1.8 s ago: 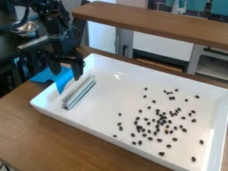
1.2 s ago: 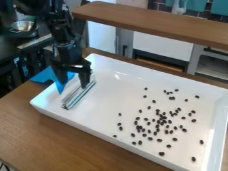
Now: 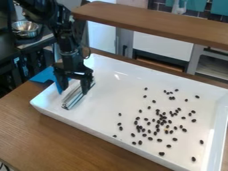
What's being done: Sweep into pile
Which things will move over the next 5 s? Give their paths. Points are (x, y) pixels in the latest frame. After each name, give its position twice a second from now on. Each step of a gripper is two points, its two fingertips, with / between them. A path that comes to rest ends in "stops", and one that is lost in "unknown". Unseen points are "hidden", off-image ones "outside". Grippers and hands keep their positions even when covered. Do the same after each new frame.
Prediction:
silver metal bar: (79, 92) (79, 93) (95, 105) (110, 115) (123, 121) (138, 129) (161, 139) (173, 140) (145, 105) (123, 85) (115, 87)
dark beans: (161, 122) (161, 122) (161, 122) (161, 122) (162, 122) (165, 124) (170, 127) (172, 130) stops
black robot gripper: (64, 90)/(85, 94) (69, 94)/(81, 97) (86, 106)/(97, 110) (101, 114)/(113, 119) (115, 121)/(126, 126) (130, 129)/(142, 135) (153, 139)/(168, 145) (165, 141)/(181, 147) (138, 105)/(151, 112) (118, 85)/(129, 91) (111, 86)/(120, 92)

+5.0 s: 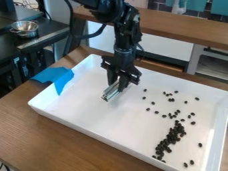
silver metal bar: (115, 87) (118, 92) (126, 95) (137, 99) (150, 106) (161, 113) (172, 120) (160, 110) (147, 99) (142, 104) (142, 119)
dark beans: (172, 130) (172, 130) (172, 130) (173, 130) (174, 130) (176, 132) (178, 133) stops
black robot gripper: (111, 86)/(120, 92) (113, 90)/(122, 96) (121, 93)/(131, 99) (132, 97)/(142, 103) (145, 103)/(155, 110) (156, 110)/(168, 117) (167, 117)/(180, 124) (155, 106)/(167, 113) (142, 96)/(154, 103) (136, 102)/(148, 109) (135, 118)/(148, 125)

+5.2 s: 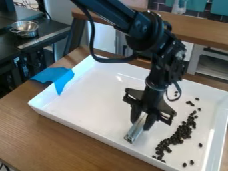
silver metal bar: (139, 125) (146, 132) (153, 137) (166, 144) (170, 141) (154, 98) (150, 92) (155, 97) (160, 102) (165, 106) (172, 108)
dark beans: (180, 133) (180, 133) (182, 133) (186, 135) (189, 138) (189, 138) (189, 138) (190, 138) (190, 137) stops
black robot gripper: (133, 123)/(146, 130) (140, 130)/(153, 137) (146, 134)/(160, 142) (159, 141)/(173, 149) (162, 138)/(177, 146) (149, 98)/(161, 103) (145, 92)/(157, 96) (150, 97)/(162, 101) (155, 101)/(166, 106) (160, 105)/(172, 110) (167, 106)/(179, 111)

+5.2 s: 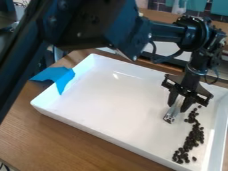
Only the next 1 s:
silver metal bar: (175, 109) (158, 100) (119, 98)
black robot gripper: (170, 106)/(182, 112) (153, 98)/(166, 102) (114, 95)/(126, 101)

